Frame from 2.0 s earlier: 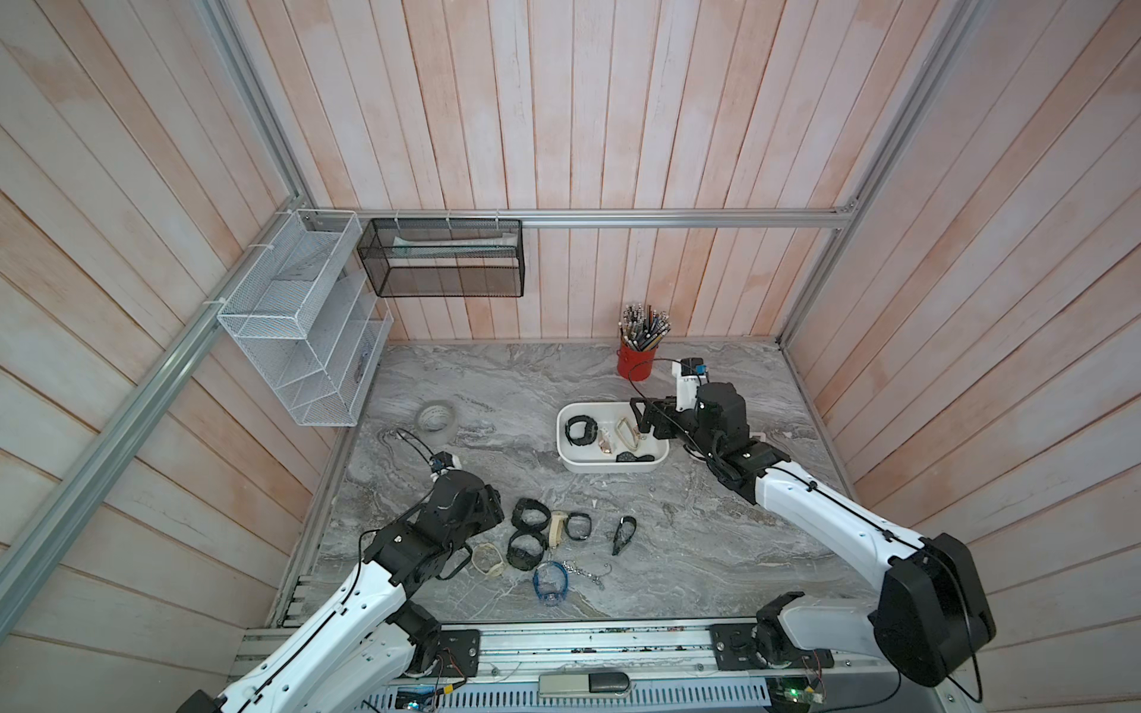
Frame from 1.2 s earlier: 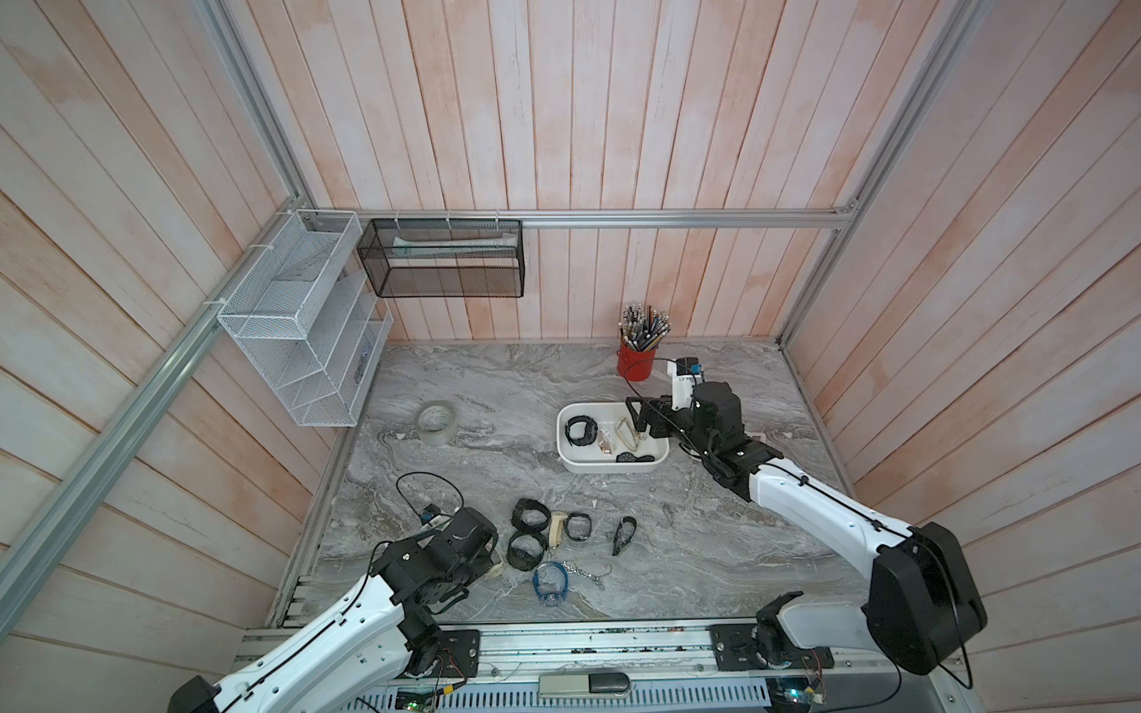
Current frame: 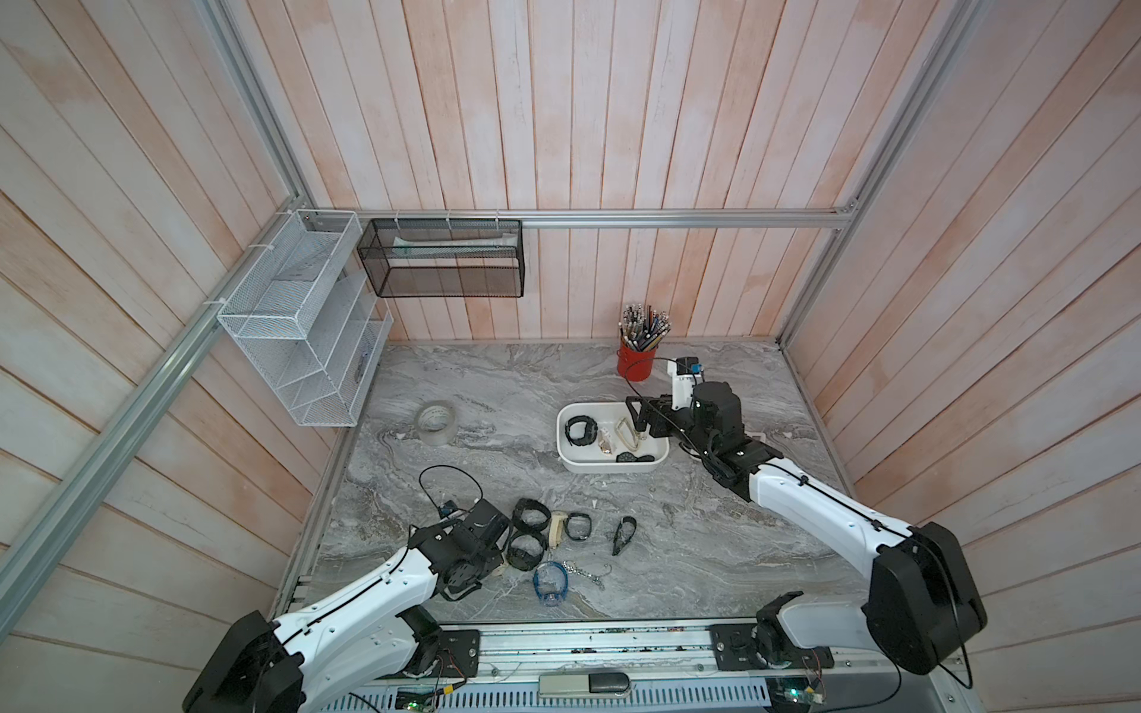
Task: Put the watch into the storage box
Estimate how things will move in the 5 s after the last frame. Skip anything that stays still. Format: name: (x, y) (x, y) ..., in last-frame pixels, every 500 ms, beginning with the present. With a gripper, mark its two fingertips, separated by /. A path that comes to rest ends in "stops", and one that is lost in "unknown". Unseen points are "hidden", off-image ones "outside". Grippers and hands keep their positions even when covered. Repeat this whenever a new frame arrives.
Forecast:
beige watch: (492, 560) (503, 485) hidden hidden (596, 441) stops
left gripper: (490, 560)/(497, 563) (497, 487)/(503, 494) (539, 457)/(543, 464) (580, 428)/(584, 435) (588, 434)/(592, 439) (589, 436)/(592, 445) (590, 431)/(586, 452) (560, 438)/(558, 471) (553, 431)/(551, 466) stops
right gripper: (628, 401)/(636, 430) (631, 401)/(640, 430) (641, 399)/(649, 429) (650, 398)/(657, 428) (653, 397)/(658, 428) (652, 398)/(658, 428) (650, 400)/(656, 430) (646, 403)/(653, 430) (639, 435)/(648, 459) (629, 498)/(641, 515) (626, 515)/(636, 530)

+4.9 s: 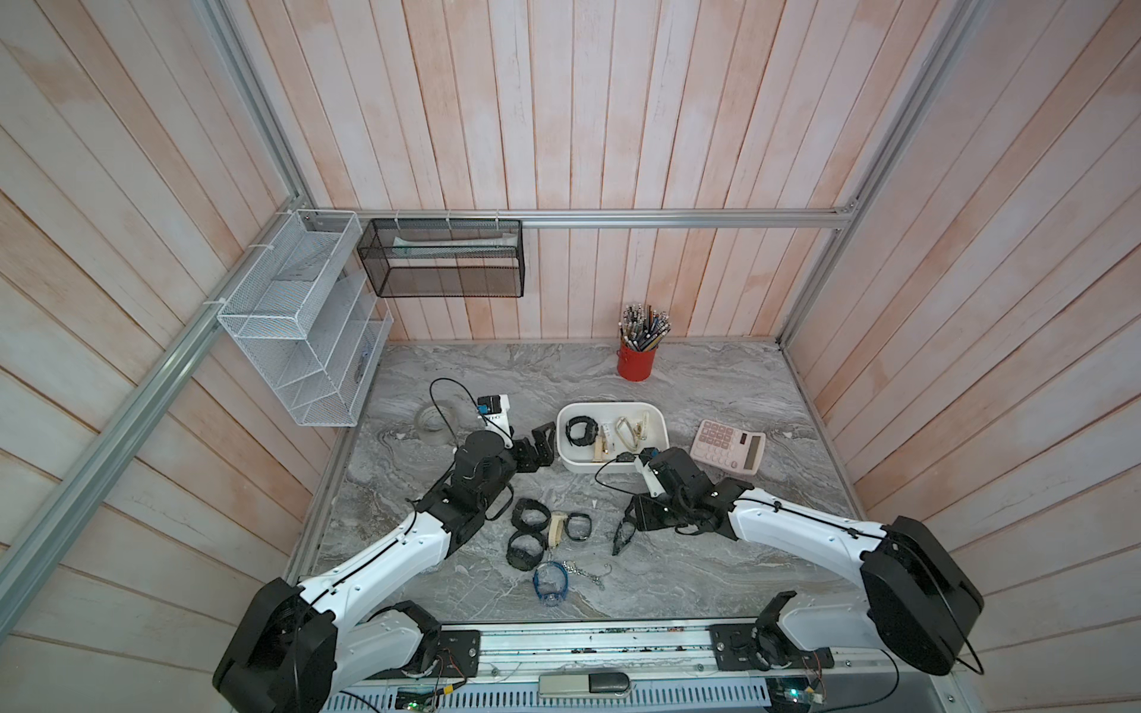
slim black watch: (624, 533) (624, 534) (623, 525) (623, 491) (630, 445) (625, 440) stops
left gripper: (551, 426)/(549, 462) (551, 426)/(549, 462) (550, 426)/(548, 463) (548, 428)/(547, 465) (545, 430)/(545, 467) (544, 432)/(542, 468) (542, 434)/(542, 469) (542, 436)/(542, 471) (545, 445)/(545, 479) (553, 480)/(550, 506) (554, 504)/(548, 526)
right gripper: (626, 513)/(636, 529) (629, 522)/(636, 535) (627, 515)/(632, 525) (627, 481)/(631, 491) (633, 436)/(637, 446) (629, 431)/(633, 440) (624, 420)/(632, 440) (626, 396)/(635, 421) (629, 400)/(638, 428) stops

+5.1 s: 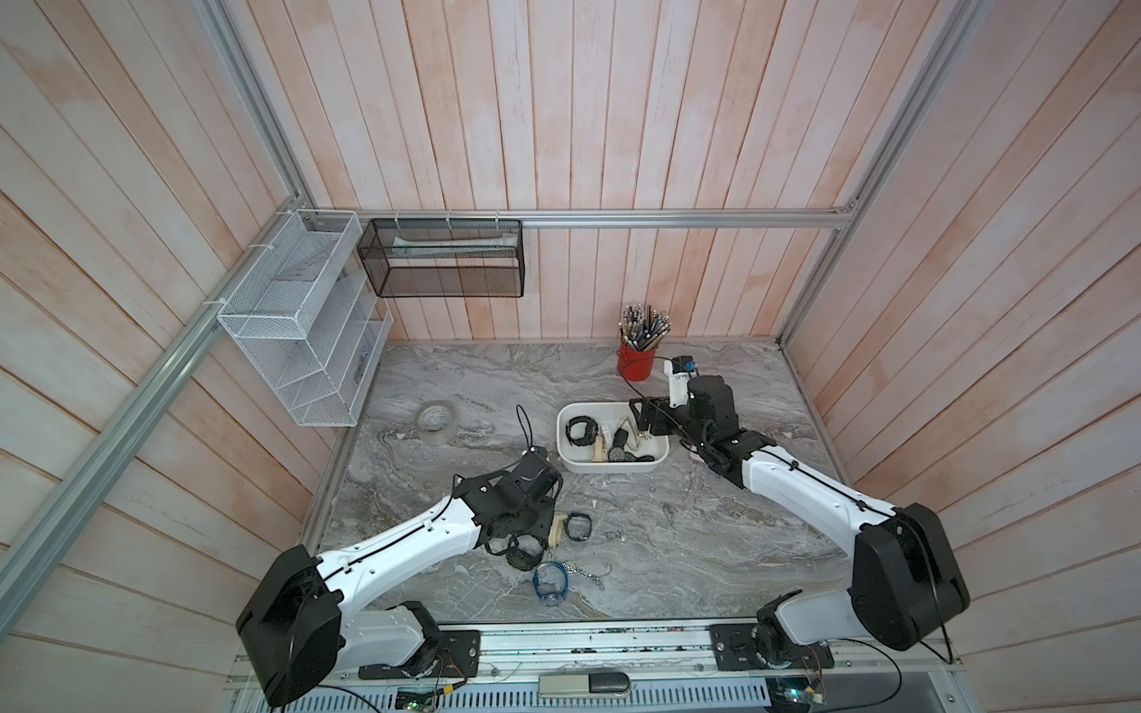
left gripper: (554, 508)/(547, 529) (565, 522)/(553, 538) (565, 531)/(553, 544) (563, 535)/(555, 543) (562, 534)/(557, 540) (566, 516)/(561, 521) (571, 470)/(566, 475) (583, 437)/(578, 443) (586, 434)/(581, 440) (587, 434)/(576, 446) (569, 437)/(562, 459)
right gripper: (629, 401)/(638, 430) (629, 401)/(638, 430) (629, 401)/(638, 430) (630, 401)/(639, 430) (631, 403)/(640, 431) (632, 402)/(641, 431) (638, 401)/(645, 429) (648, 398)/(653, 428) (650, 396)/(657, 427) (648, 402)/(654, 432) (633, 425)/(640, 452)

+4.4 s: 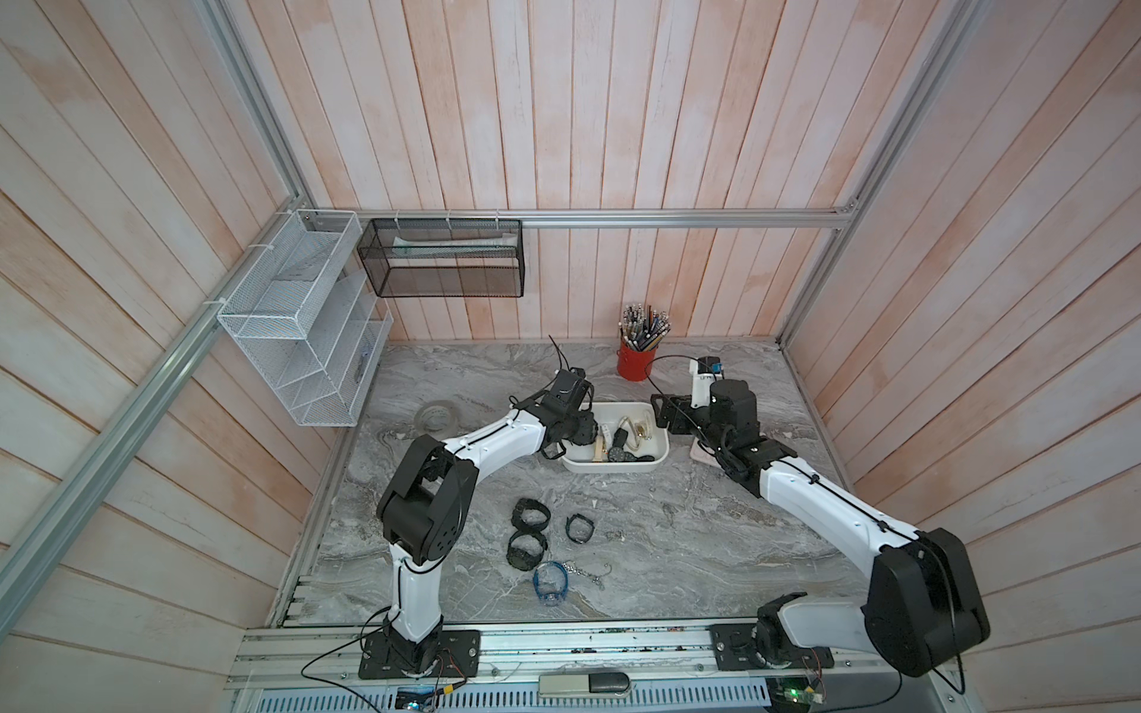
small black watch: (579, 528) (579, 528) (579, 528) (579, 528) (579, 528) (579, 528) (583, 526) (588, 519) (600, 477) (633, 424) (635, 420)
left gripper: (592, 433)/(579, 442) (574, 436)/(565, 455) (556, 440)/(551, 469) (540, 442)/(539, 478) (527, 442)/(529, 481) (522, 445)/(525, 484) (519, 446)/(523, 485) (519, 446)/(522, 485) (521, 444)/(524, 483) (523, 437)/(524, 474) (524, 438)/(526, 474)
right gripper: (653, 396)/(658, 426) (637, 418)/(644, 447) (622, 441)/(630, 467) (607, 471)/(616, 495) (592, 514)/(603, 535) (580, 523)/(591, 543) (579, 526)/(587, 539) (582, 521)/(589, 531) (595, 477)/(602, 488) (628, 424)/(633, 434) (629, 421)/(634, 432)

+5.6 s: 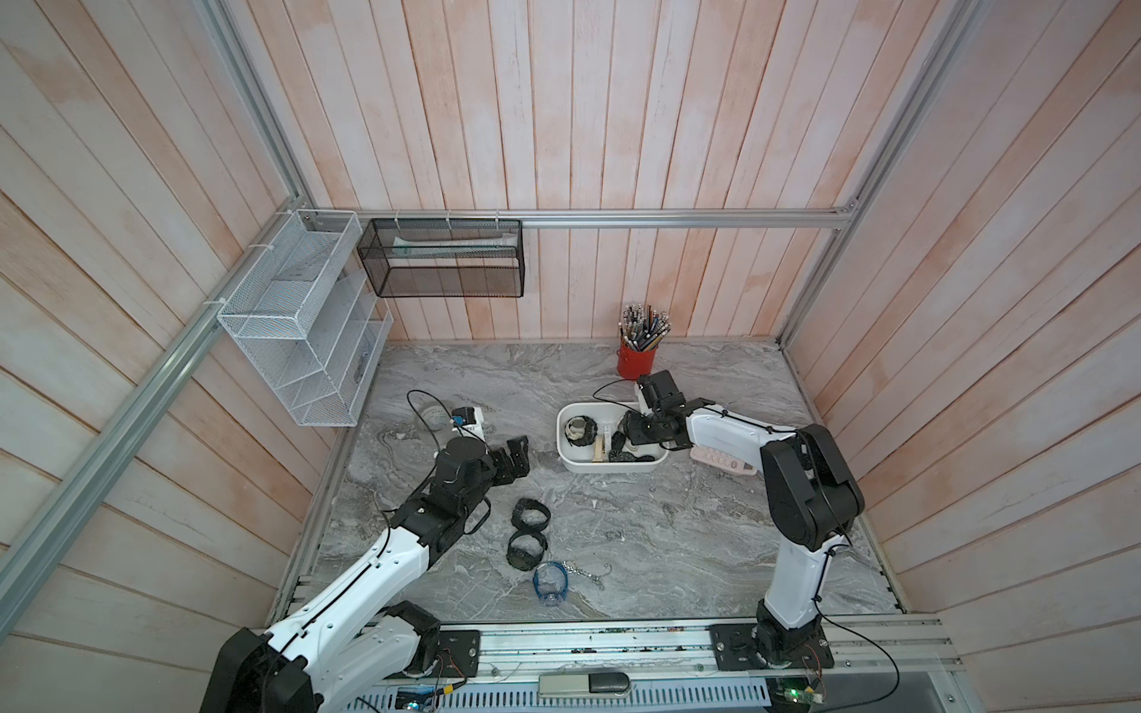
left gripper: (524, 437)/(526, 472) (522, 438)/(524, 474) (522, 444)/(522, 476) (549, 478)/(544, 506) (560, 497)/(553, 520) (563, 507)/(549, 524) (558, 514)/(549, 523) (558, 512)/(551, 517) (567, 488)/(560, 494) (599, 446)/(594, 453) (606, 437)/(601, 444)
right gripper: (624, 424)/(631, 438) (628, 406)/(635, 430) (624, 397)/(636, 426) (635, 421)/(644, 447) (638, 430)/(647, 458) (640, 433)/(649, 460) (641, 434)/(650, 461) (642, 435)/(651, 462) (644, 433)/(654, 463) stops

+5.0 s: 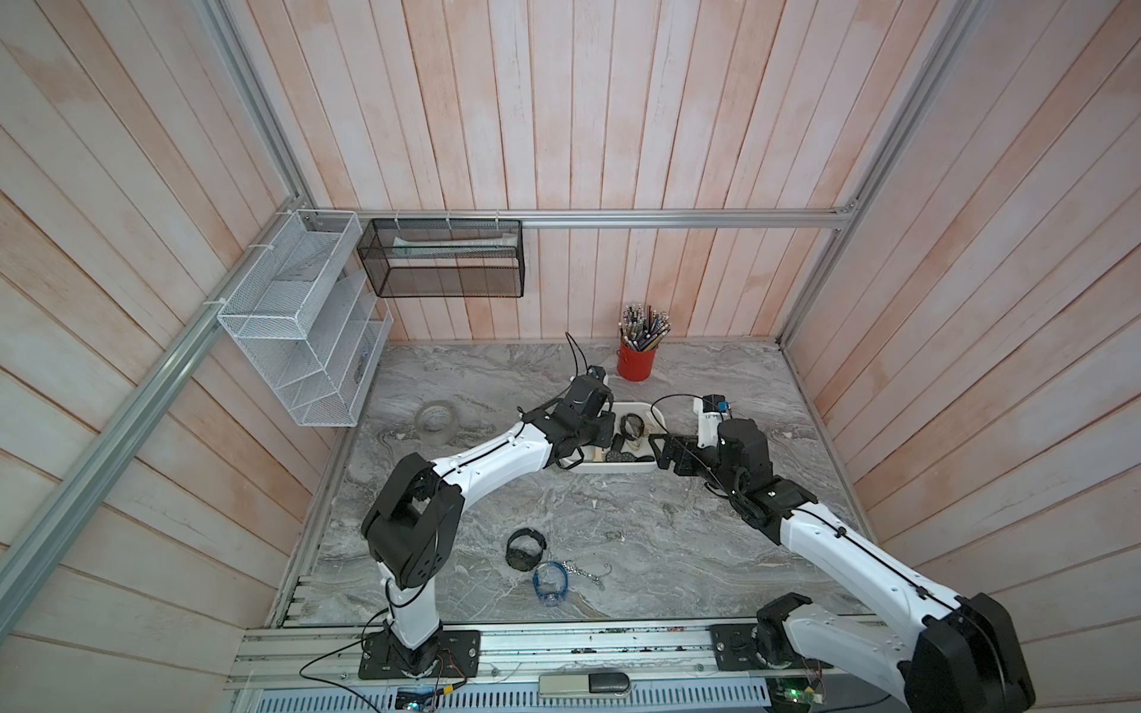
blue watch: (551, 581) (551, 581) (551, 581) (551, 581) (551, 581) (551, 581) (551, 581) (551, 581) (551, 580) (559, 559) (609, 484)
left gripper: (606, 437)/(601, 444) (609, 430)/(603, 443) (602, 419)/(595, 448) (564, 427)/(562, 466) (526, 462)/(526, 503) (513, 465)/(515, 508) (506, 463)/(510, 508) stops
right gripper: (651, 437)/(661, 467) (654, 435)/(665, 468) (654, 434)/(665, 467) (641, 441)/(652, 471) (615, 460)/(629, 488) (576, 517)/(594, 540) (562, 549)/(583, 570) (553, 566)/(573, 585) (557, 569)/(570, 585) (568, 551)/(577, 563) (619, 478)/(625, 490)

